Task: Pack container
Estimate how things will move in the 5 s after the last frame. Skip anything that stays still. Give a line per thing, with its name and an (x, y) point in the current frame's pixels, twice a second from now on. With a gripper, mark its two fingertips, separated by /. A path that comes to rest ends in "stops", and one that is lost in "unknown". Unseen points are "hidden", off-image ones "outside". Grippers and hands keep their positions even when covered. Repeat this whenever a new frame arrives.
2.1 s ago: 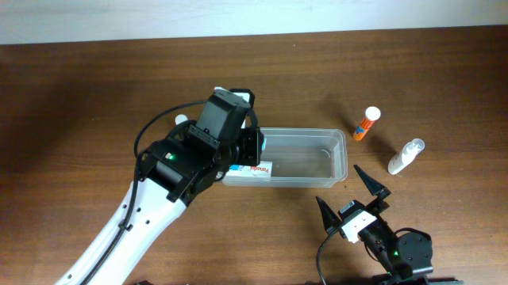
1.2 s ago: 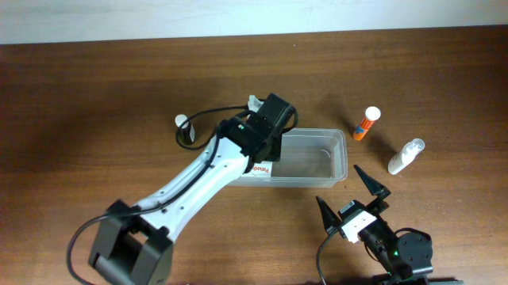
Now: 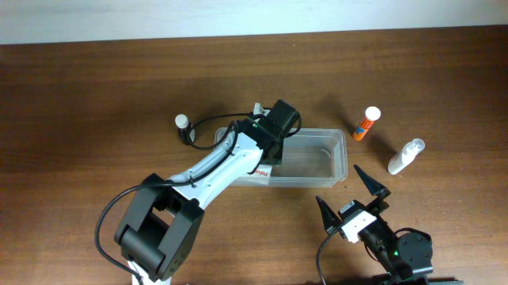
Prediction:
robot's left gripper: (252, 149)/(266, 151) (249, 149)/(263, 150) (250, 148)/(265, 149) (257, 149)/(272, 149) (262, 145)/(277, 145) (277, 148)/(291, 149) (277, 149)/(292, 151) (276, 151)/(290, 152) (270, 150)/(294, 153) (275, 128)/(301, 133) (207, 104)/(243, 103)

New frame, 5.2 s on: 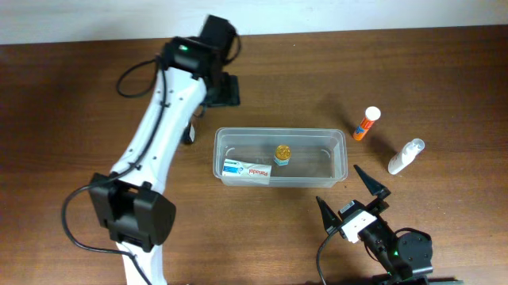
dark bottle with white cap: (185, 130) (185, 130) (185, 130) (185, 130) (185, 130) (185, 130) (186, 130) (186, 130) (185, 124) (183, 115) hidden
robot's left gripper: (184, 102)/(225, 98) (162, 104)/(203, 100) (168, 119)/(206, 118) (171, 125)/(208, 124) (174, 127)/(206, 126) (173, 127)/(200, 126) (174, 130)/(198, 129) (179, 130)/(193, 130) (182, 130)/(191, 129) (179, 107)/(191, 107) (242, 124)/(255, 125)

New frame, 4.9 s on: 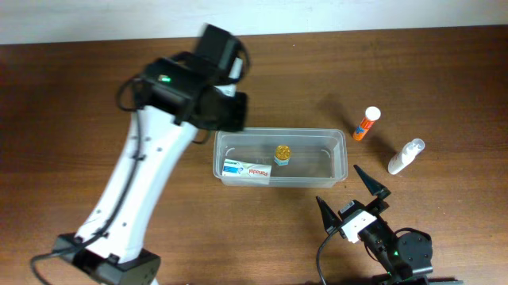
robot's left gripper: (227, 118)/(240, 119) (290, 146)/(302, 149) (297, 157)/(308, 158) (296, 160)/(307, 162) (294, 166)/(304, 167) (291, 164)/(302, 165) (291, 165)/(301, 166) (292, 165)/(302, 166) (288, 167)/(298, 168) stops

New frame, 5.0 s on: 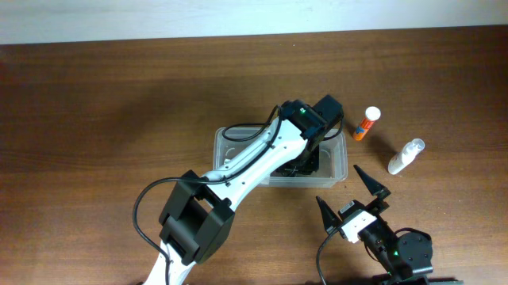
robot's left gripper: (285, 168)/(299, 169) (283, 151)/(306, 151) (186, 109)/(224, 98) (112, 113)/(147, 91) (104, 115)/(138, 92) stops
robot's right gripper: (320, 197)/(352, 170) (320, 197)/(352, 170) (320, 197)/(352, 170) (320, 197)/(352, 170) (320, 197)/(352, 170) (314, 204)/(344, 174) (329, 197)/(372, 165) (344, 169)/(388, 141) (341, 133)/(384, 119) (340, 119)/(381, 115) (348, 91)/(386, 97)

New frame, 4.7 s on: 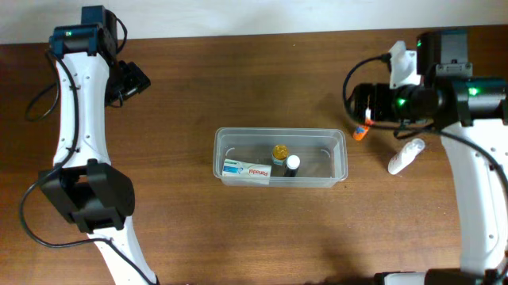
orange tube with white cap: (366, 124) (366, 124) (366, 124) (366, 124) (366, 124) (366, 125) (368, 125) (369, 127) (372, 125) (383, 106) (351, 104)
robot's right gripper: (348, 104)/(389, 106) (353, 100)/(392, 108) (355, 106)/(393, 114) (351, 112)/(388, 120) (354, 117)/(381, 122) (363, 119)/(375, 121) (366, 120)/(374, 121) (366, 120)/(374, 122) (369, 122)/(377, 123) (383, 95)/(391, 96) (348, 98)/(356, 98)

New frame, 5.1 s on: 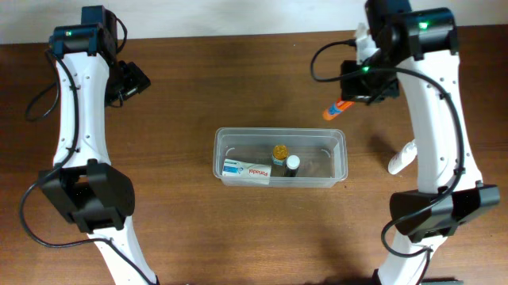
orange tube with white cap: (342, 105) (327, 110) (326, 123) (325, 133) (324, 130) (322, 130) (320, 133) (318, 137) (316, 137) (314, 139) (313, 141)
robot's right gripper: (341, 99)/(349, 99) (330, 104)/(337, 104) (329, 125)/(335, 124) (322, 125)/(328, 124) (322, 124)/(328, 123) (322, 123)/(328, 122) (319, 129)/(326, 128) (316, 132)/(322, 131) (313, 132)/(319, 131) (311, 136)/(317, 135) (308, 137)/(320, 135)

